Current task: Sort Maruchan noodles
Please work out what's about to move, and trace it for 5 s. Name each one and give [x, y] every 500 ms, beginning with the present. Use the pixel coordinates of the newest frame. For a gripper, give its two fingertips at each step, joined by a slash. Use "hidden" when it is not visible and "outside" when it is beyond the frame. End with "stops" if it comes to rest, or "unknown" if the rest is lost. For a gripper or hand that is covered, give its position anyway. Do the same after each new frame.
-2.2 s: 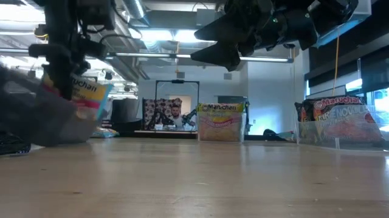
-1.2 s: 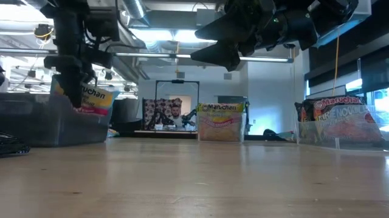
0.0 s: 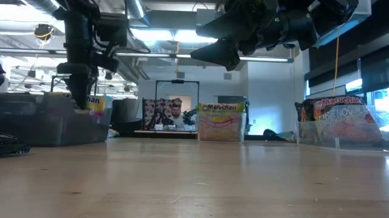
yellow and blue Maruchan beef ramen packet: [100, 131] [100, 131] [100, 131] [100, 131] [106, 131] [117, 131] [127, 131] [145, 132] [167, 134] [181, 136] [181, 135]
robot's left gripper: [87, 105]/[84, 107] [105, 93]/[105, 92] [135, 83]/[137, 80] [121, 82]/[128, 80] [99, 110]/[105, 112] [89, 121]/[94, 124] [121, 123]/[126, 125] [147, 127]/[152, 127] [167, 126]/[172, 126] [167, 94]/[171, 92] [169, 122]/[172, 122]
robot's right gripper: [197, 34]/[192, 55] [196, 35]/[192, 56] [199, 48]/[197, 67] [208, 60]/[206, 77] [212, 85]/[211, 90] [211, 90]/[211, 92] [212, 90]/[212, 92] [212, 91]/[212, 93] [217, 97]/[217, 99] [221, 85]/[221, 88] [213, 88]/[219, 103]

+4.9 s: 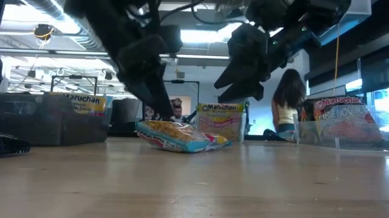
yellow and blue Maruchan beef ramen packet: [181, 136] [183, 128] [186, 133] [188, 128] [193, 109] [195, 91] [195, 84] [196, 73] [197, 63] [208, 34] [214, 7]
robot's left gripper: [168, 116]/[171, 116] [155, 140]/[157, 141] [155, 141]/[157, 142] [158, 139]/[160, 140] [144, 93]/[145, 88] [167, 72]/[171, 60] [170, 78]/[174, 56] [175, 88]/[178, 72] [179, 82]/[181, 72] [199, 52]/[201, 43] [209, 29]/[212, 19]
robot's right gripper: [215, 87]/[219, 99] [201, 105]/[207, 126] [182, 113]/[189, 137] [179, 120]/[183, 134] [189, 103]/[189, 111] [195, 84]/[193, 89] [194, 74]/[192, 79] [188, 57]/[185, 64] [202, 49]/[196, 63] [247, 65]/[237, 81] [216, 7]/[209, 29]

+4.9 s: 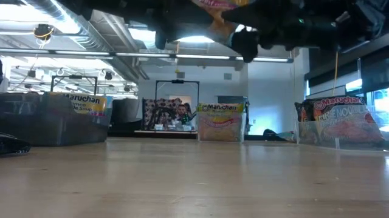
yellow and blue Maruchan beef ramen packet: [214, 7] [212, 5] [206, 36] [190, 52] [182, 59] [182, 61] [154, 59] [94, 49] [74, 77] [72, 93] [73, 102]
robot's left gripper: [209, 30]/[212, 20] [208, 28]/[213, 18] [170, 21]/outside [180, 6]/outside [186, 48]/[186, 29] [185, 55]/[186, 46] [160, 55]/[159, 51] [101, 41]/[99, 38] [79, 71]/[78, 69] [83, 92]/[82, 91] [85, 99]/[85, 100]
robot's right gripper: [222, 16]/[214, 37] [208, 2]/[205, 16] [208, 22]/[205, 30] [187, 59]/[186, 64] [182, 64]/[182, 69] [182, 64]/[182, 70] [199, 50]/[195, 64] [211, 57]/[207, 70] stops

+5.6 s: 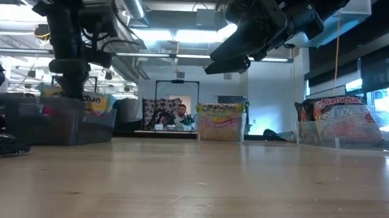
robot's left gripper: [82, 107]/[81, 108] [82, 101]/[81, 103] [92, 91]/[91, 93] [100, 88]/[100, 89] [90, 82]/[89, 78] [77, 96]/[78, 97] [78, 104]/[79, 106] [116, 71]/[119, 68] [169, 47]/[171, 36] [180, 75]/[183, 64] [183, 75]/[187, 62]
robot's right gripper: [211, 58]/[207, 71] [210, 56]/[206, 70] [209, 55]/[205, 68] [211, 59]/[208, 73] [211, 61]/[208, 73] [211, 61]/[208, 74] [212, 63]/[209, 75] [252, 59]/[244, 75] outside/[385, 46] outside outside

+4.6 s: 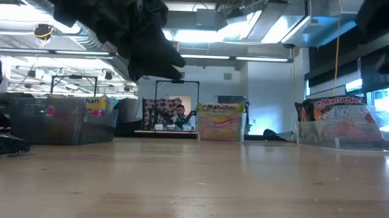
yellow and blue Maruchan beef ramen packet: hidden hidden hidden hidden hidden hidden [387, 154] [342, 141] [328, 138] [319, 137] [262, 136]
robot's left gripper: [181, 76]/[184, 65] [183, 74]/[188, 61] [186, 73]/[192, 60] [189, 70]/[194, 57] [189, 68]/[194, 54] [190, 68]/[194, 56] [192, 64]/[196, 52] stops
robot's right gripper: outside outside outside outside outside [309, 45]/[306, 50] outside [304, 117]/[294, 129] [251, 82]/[242, 96] [358, 112]/[354, 113] [235, 128]/[235, 128]

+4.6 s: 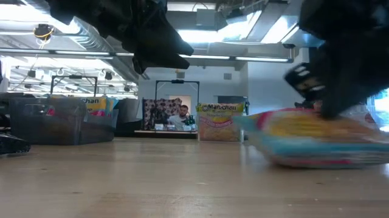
yellow and blue Maruchan beef ramen packet: [317, 137] [261, 136] [256, 137] [256, 136] [257, 133] [256, 133] [256, 133] [253, 130] [242, 117] [227, 97] [211, 77]
robot's left gripper: [189, 65]/[192, 53] [190, 63]/[193, 51] [193, 71]/[197, 60] [226, 112]/[233, 105] [226, 140]/[233, 137] [226, 140]/[233, 138] [231, 133]/[239, 129] [227, 124]/[234, 119] [184, 75]/[186, 67] [193, 52]/[196, 36] [188, 67]/[193, 45]
robot's right gripper: [333, 118]/[332, 119] [227, 131]/[227, 131] [234, 101]/[234, 101] [276, 98]/[277, 104] [270, 116]/[278, 135] [265, 103]/[270, 135] [237, 117]/[251, 144] [242, 125]/[246, 137] [233, 99]/[232, 105] [211, 63]/[209, 67] [209, 60]/[207, 65]

